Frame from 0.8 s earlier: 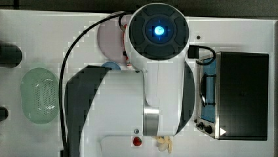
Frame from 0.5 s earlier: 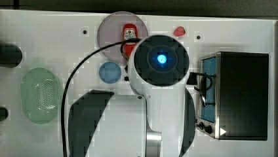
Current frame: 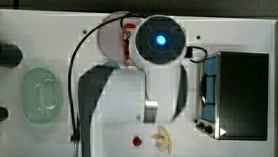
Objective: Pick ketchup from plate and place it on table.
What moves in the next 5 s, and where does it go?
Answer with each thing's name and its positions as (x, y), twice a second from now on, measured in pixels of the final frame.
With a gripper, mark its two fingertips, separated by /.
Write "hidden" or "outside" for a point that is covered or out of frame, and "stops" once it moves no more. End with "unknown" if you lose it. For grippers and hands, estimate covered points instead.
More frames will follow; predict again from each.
red ketchup bottle: (130, 45) hidden hidden hidden hidden (132, 41) (134, 40) (138, 38) (141, 37) hidden hidden
gripper: (154, 66)/(135, 47) (144, 55)/(125, 44) (139, 55)/(121, 50) (144, 49)/(126, 47) (142, 45)/(125, 43) (140, 44)/(127, 42) (141, 43)/(129, 41) (147, 43)/(132, 41) (153, 53)/(136, 50) (154, 85)/(139, 81) (157, 95)/(143, 90)

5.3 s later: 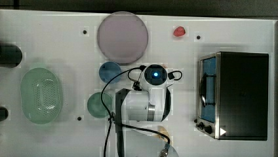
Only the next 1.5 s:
gripper: (158, 95)/(141, 89) (160, 90)/(143, 80) (167, 89)/(149, 70) (173, 83)/(153, 59)

